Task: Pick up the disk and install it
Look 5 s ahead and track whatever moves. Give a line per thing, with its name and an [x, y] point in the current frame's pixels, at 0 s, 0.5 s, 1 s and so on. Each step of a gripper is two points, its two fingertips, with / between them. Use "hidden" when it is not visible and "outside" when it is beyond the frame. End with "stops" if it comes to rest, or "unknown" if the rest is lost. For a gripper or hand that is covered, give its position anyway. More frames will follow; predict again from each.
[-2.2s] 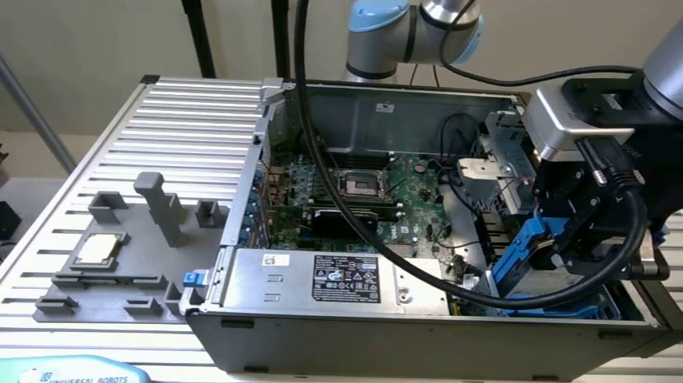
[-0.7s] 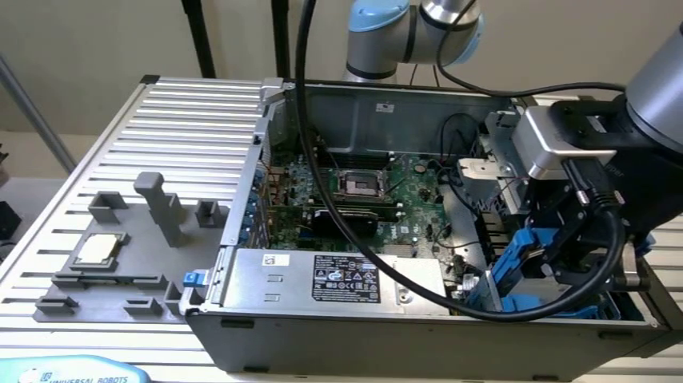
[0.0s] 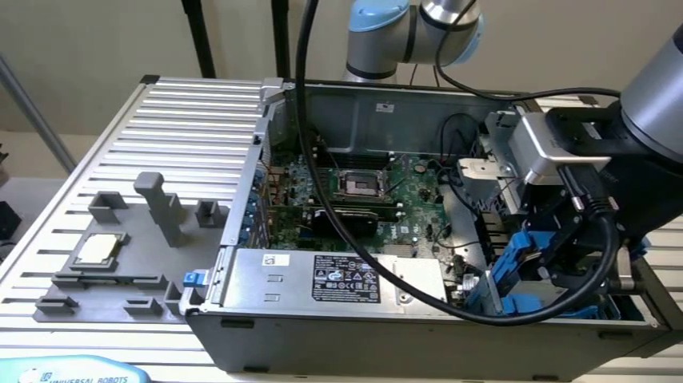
hard disk in blue caddy: [558, 272] [549, 282] [544, 287] stops
gripper: [518, 256]/[526, 277] [516, 256]/[524, 278] [516, 255]/[525, 279] [521, 254]/[531, 278] [538, 250]/[548, 275] [563, 239]/[574, 265] [580, 235]/[592, 260] [585, 236]/[597, 261] [579, 236]/[592, 260] [573, 237]/[584, 260] [568, 239]/[579, 262]

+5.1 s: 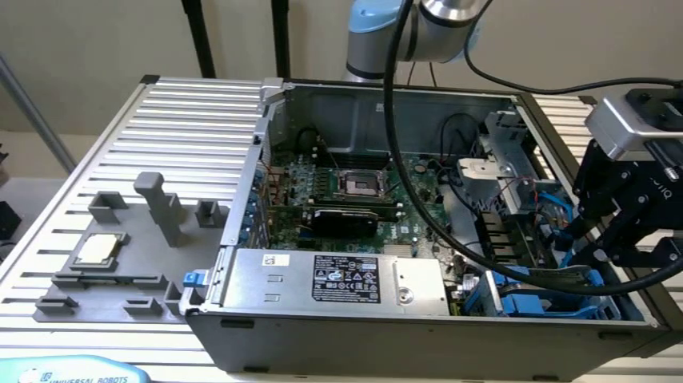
gripper: [567, 240]/[578, 263] [562, 241]/[574, 266] [552, 231]/[574, 276] [553, 234]/[575, 279] [562, 246]/[585, 293] [572, 256]/[597, 305] [580, 255]/[606, 305] [580, 255]/[605, 302] [583, 266]/[597, 290] stops

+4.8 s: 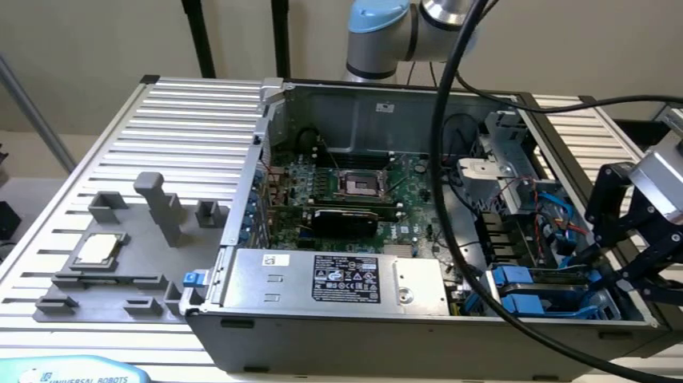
gripper: [580, 264]/[596, 288] [579, 263]/[595, 286] [579, 264]/[593, 284] [581, 266]/[591, 280] [581, 267]/[584, 272] [577, 264]/[581, 269] [574, 259]/[577, 264] [561, 256]/[564, 260] [551, 255]/[554, 259] stops

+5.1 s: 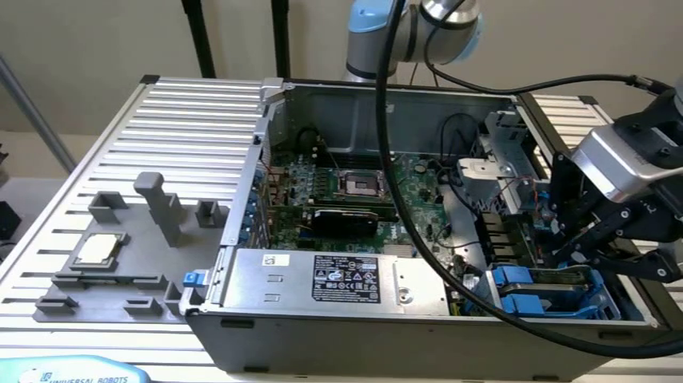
gripper: [549, 254]/[552, 259] [550, 251]/[558, 262] [563, 253]/[572, 264] [569, 257]/[578, 268] [572, 257]/[587, 276] [579, 257]/[599, 282] [579, 259]/[598, 284] [577, 262]/[596, 286] [575, 263]/[594, 287] [578, 268]/[590, 284] [580, 270]/[585, 277]

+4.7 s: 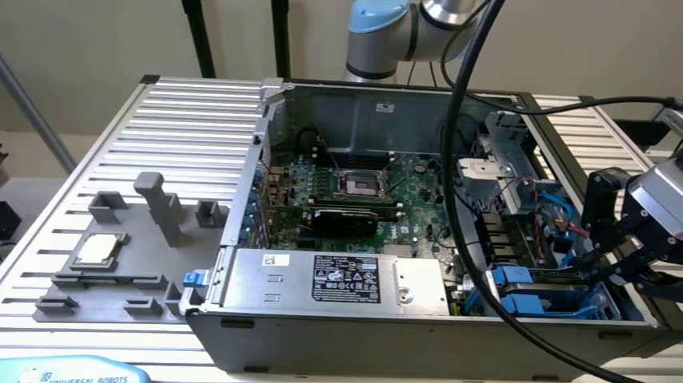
gripper: [577, 267]/[589, 283] [580, 269]/[585, 275] [576, 265]/[581, 271] [563, 263]/[567, 269] [556, 262]/[560, 268] stops

